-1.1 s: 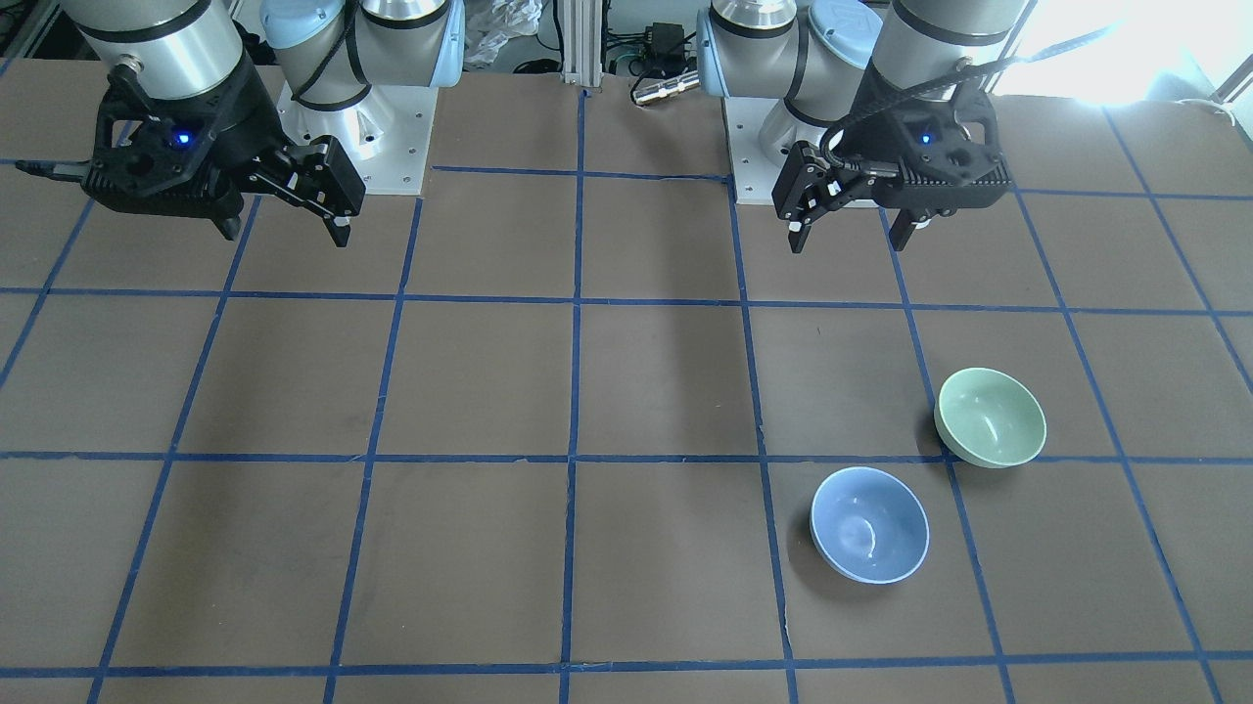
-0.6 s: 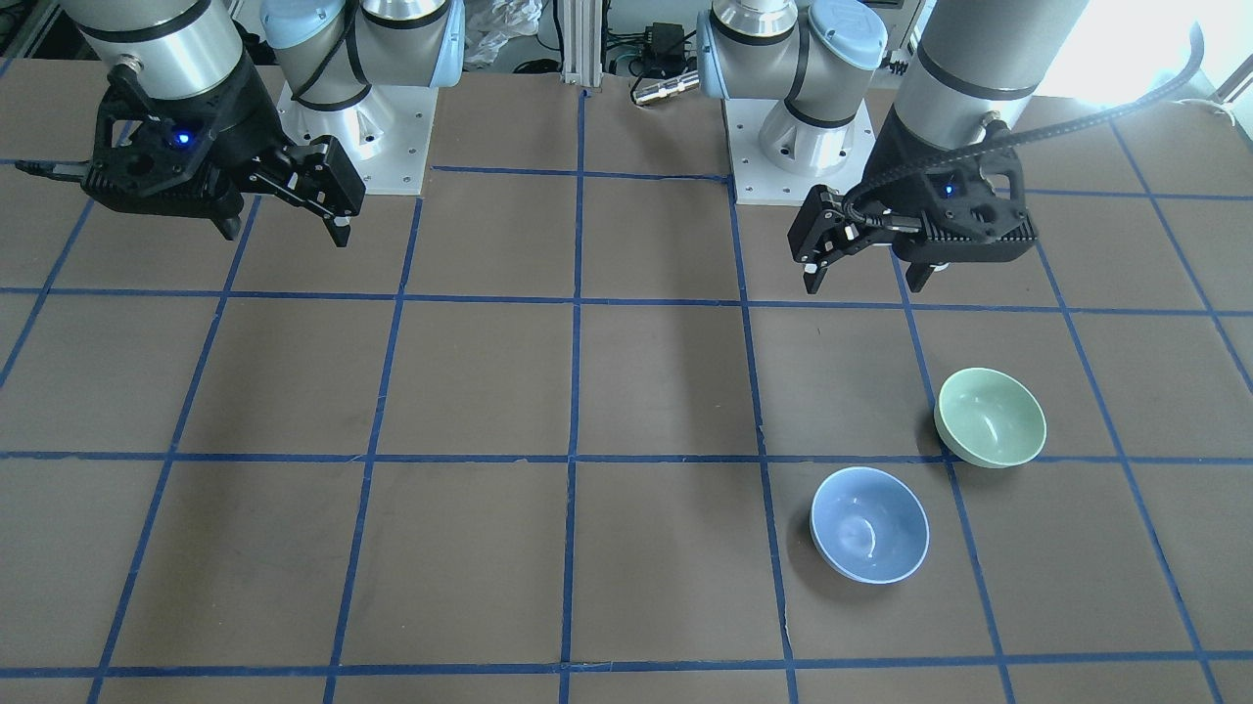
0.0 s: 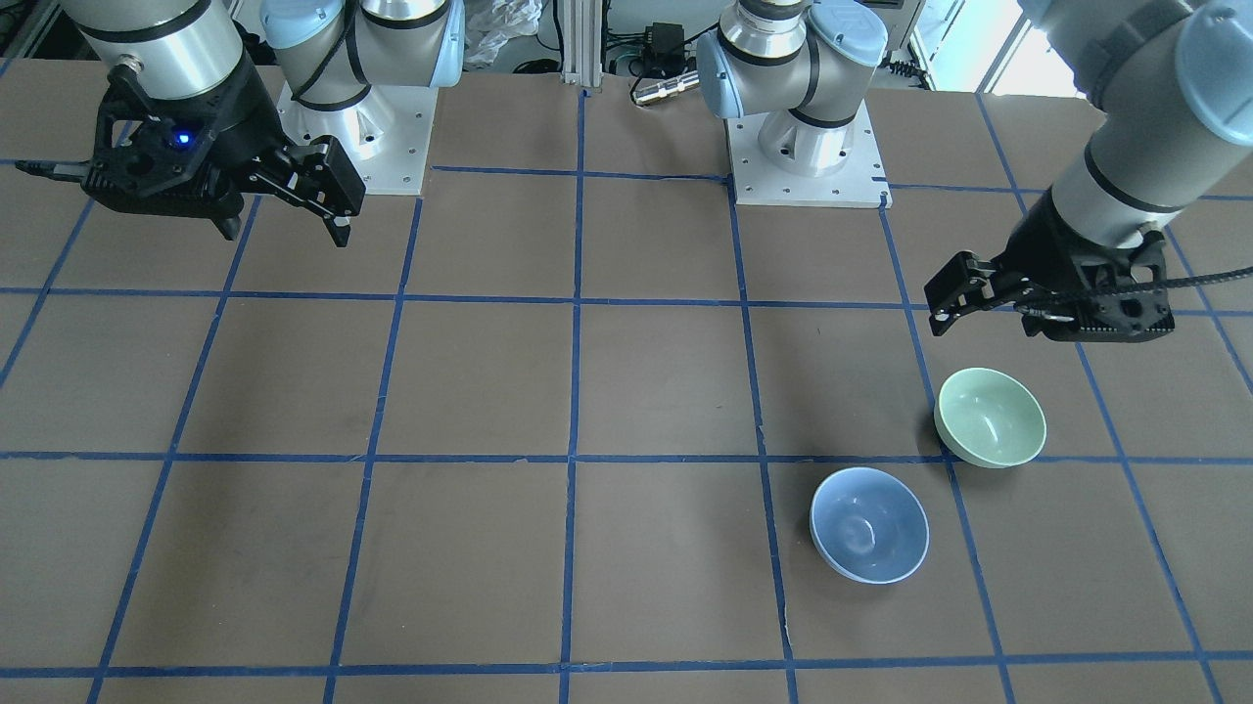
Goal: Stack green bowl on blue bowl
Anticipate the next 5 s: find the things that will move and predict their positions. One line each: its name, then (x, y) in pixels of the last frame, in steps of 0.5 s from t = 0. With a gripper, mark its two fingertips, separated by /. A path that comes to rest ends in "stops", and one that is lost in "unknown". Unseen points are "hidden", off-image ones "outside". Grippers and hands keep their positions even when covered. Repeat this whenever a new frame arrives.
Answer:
green bowl: (989, 418) (989, 418) (989, 418) (989, 418) (989, 418) (1001, 418) (974, 441) (933, 471) (892, 502) stops
robot's left gripper: (1023, 330)/(938, 329) (1079, 370)/(1003, 361) (1082, 405)/(1014, 397) (1063, 424)/(1004, 417) (1035, 418)/(1012, 415) (1034, 421)/(1031, 421) (1044, 446)/(1041, 446) (963, 476)/(960, 476) (937, 503)/(934, 503) stops

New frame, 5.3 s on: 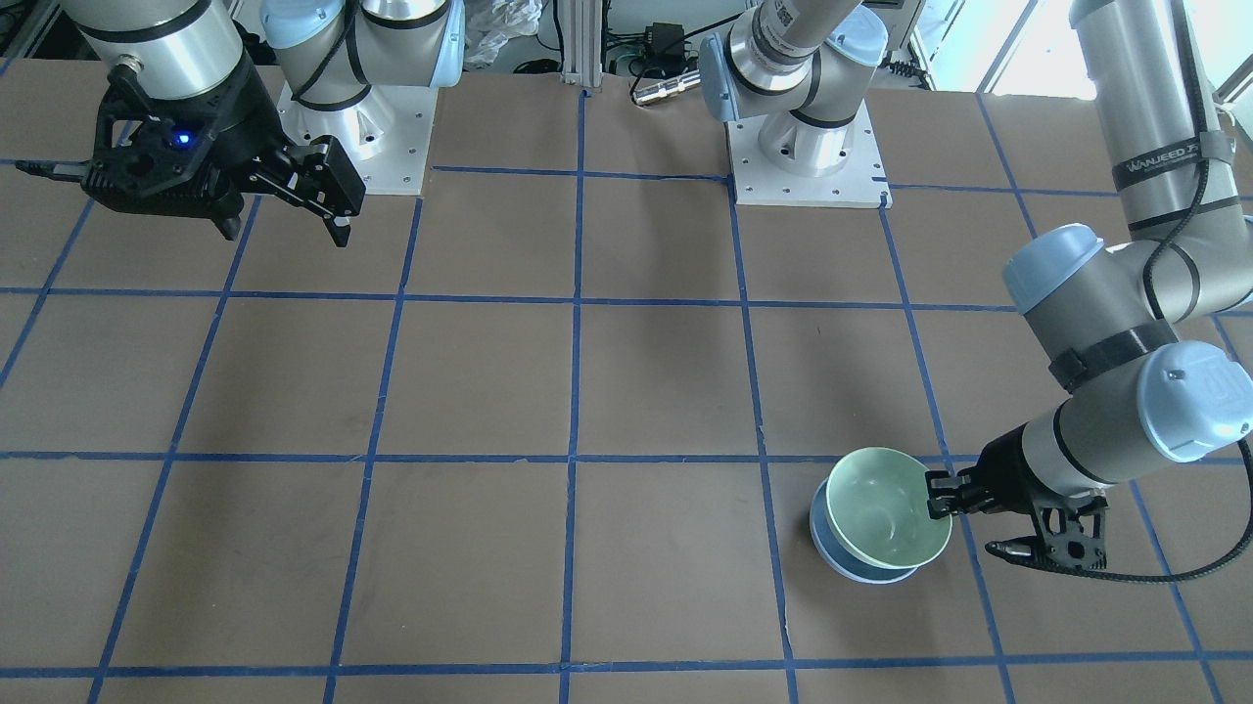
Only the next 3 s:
robot's left gripper: (933, 510)/(930, 510) (935, 513)/(930, 512) (977, 509)/(919, 506) (984, 435)/(907, 437) (940, 324)/(851, 329) (901, 286)/(810, 290) (901, 279)/(809, 282)

